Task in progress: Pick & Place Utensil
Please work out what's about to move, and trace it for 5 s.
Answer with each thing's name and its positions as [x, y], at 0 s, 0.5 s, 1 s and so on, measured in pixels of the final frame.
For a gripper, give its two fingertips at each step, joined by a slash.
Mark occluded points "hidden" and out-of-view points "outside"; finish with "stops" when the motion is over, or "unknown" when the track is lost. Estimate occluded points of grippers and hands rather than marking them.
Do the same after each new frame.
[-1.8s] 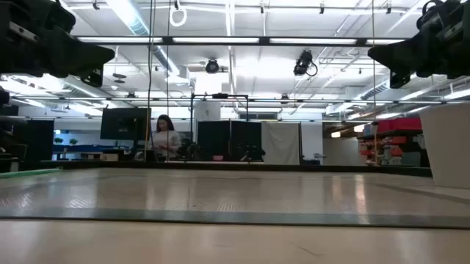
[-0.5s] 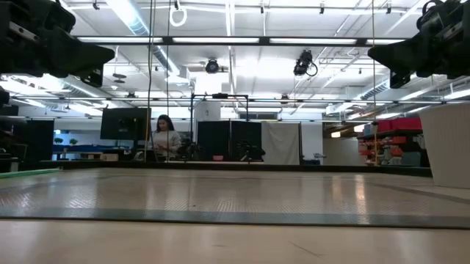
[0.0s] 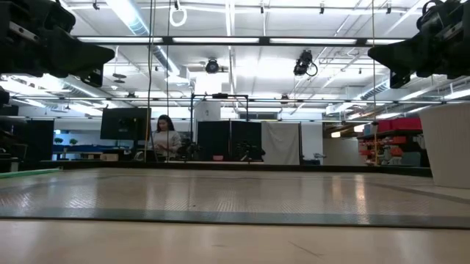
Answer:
robot's left gripper: [114, 57]/[113, 56] [110, 49]/[109, 47] [75, 12]/[75, 12] [44, 2]/[44, 2] outside outside outside outside outside outside outside

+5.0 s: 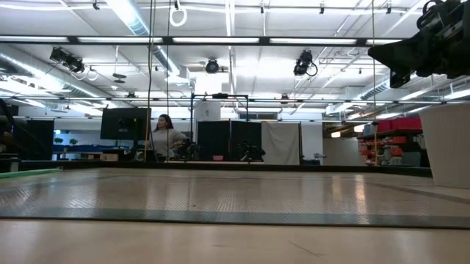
red bowl: hidden [3, 12] [93, 57] [184, 102] [238, 133] [237, 142] [237, 148] stops
robot's left gripper: outside outside [149, 78]/[150, 77] [204, 136]/[205, 135] [207, 142]/[207, 142] [202, 146]/[204, 145] [200, 146]/[206, 144] [188, 89]/[195, 85] outside [150, 32]/[150, 21] [167, 31]/[170, 22]
robot's right gripper: [369, 51]/[368, 52] [369, 51]/[368, 52] [369, 51]/[368, 52] [369, 51]/[368, 52] [369, 51]/[368, 52] [369, 51]/[368, 52] [369, 51]/[368, 52] [369, 51]/[368, 52] [369, 51]/[368, 52] [375, 21]/[374, 22] outside

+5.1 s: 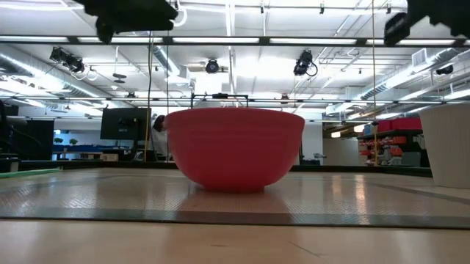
robot's left gripper: [174, 25]/[178, 16] [184, 34]/[190, 26] [186, 37]/[192, 28] [191, 41]/[196, 33] [194, 44]/[199, 36] [194, 44]/[199, 36] [194, 44]/[199, 36] [194, 44]/[199, 36] [194, 44]/[199, 36] [190, 37]/[196, 30] [159, 16]/[162, 8]

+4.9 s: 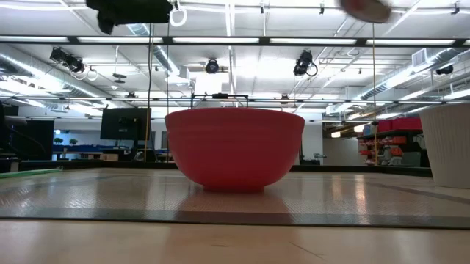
grey-handled spoon: [363, 6] [277, 67] [208, 118] [209, 132] [204, 140] stops
robot's left gripper: [167, 18]/[170, 10] [145, 7]/outside [139, 1]/outside [139, 1]/outside [139, 1]/outside [140, 2]/outside [147, 9]/[149, 0] [148, 11]/[150, 2] [148, 11]/[150, 2] [143, 17]/[141, 5] [149, 35]/[147, 26]
robot's right gripper: outside [221, 56]/[222, 57] [213, 128]/[214, 128] [218, 139]/[219, 139] [219, 139]/[220, 141] [282, 38]/[278, 47] outside outside outside outside outside

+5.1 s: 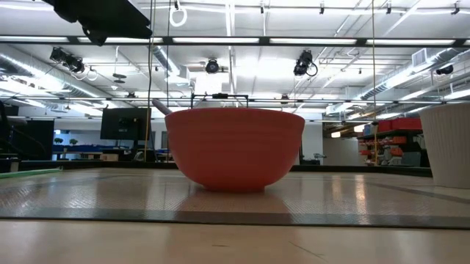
dark fork: hidden hidden [452, 77] [339, 52] [236, 70] [217, 99] [211, 113] [207, 120] hidden hidden hidden
robot's left gripper: [150, 35]/[148, 27] [151, 35]/[149, 27] [152, 36]/[151, 27] [152, 36]/[150, 28] [138, 33]/[134, 23] stops
robot's right gripper: outside outside outside [321, 42]/[320, 43] [222, 61]/[223, 62] [215, 105]/[216, 106] [205, 123]/[207, 123] [210, 129]/[212, 130] [210, 129]/[214, 130] [271, 65]/[271, 69] [434, 61]/[429, 64]

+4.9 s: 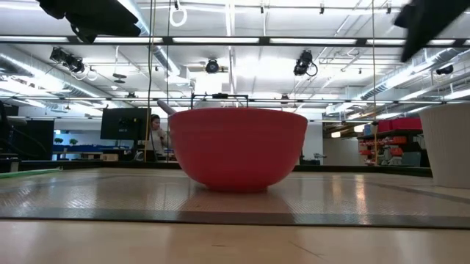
white paper cup: [457, 145] [457, 145] [457, 145] [457, 145] [462, 145] [459, 135] [416, 117] [349, 123] [338, 141] stops
robot's left gripper: [140, 33]/[137, 24] [141, 34]/[139, 25] [147, 39]/[146, 31] [147, 40]/[146, 31] [147, 40]/[146, 32] [147, 40]/[146, 32] [149, 38]/[148, 29] [148, 38]/[148, 29] [148, 38]/[148, 30] [148, 38]/[148, 30] [150, 37]/[152, 30]
robot's right gripper: [406, 59]/[403, 62] outside/[467, 73] outside outside/[469, 114] outside outside [420, 87]/[420, 87] [359, 112]/[358, 112] [348, 130]/[348, 130] [348, 130]/[346, 130] [348, 124]/[340, 124]

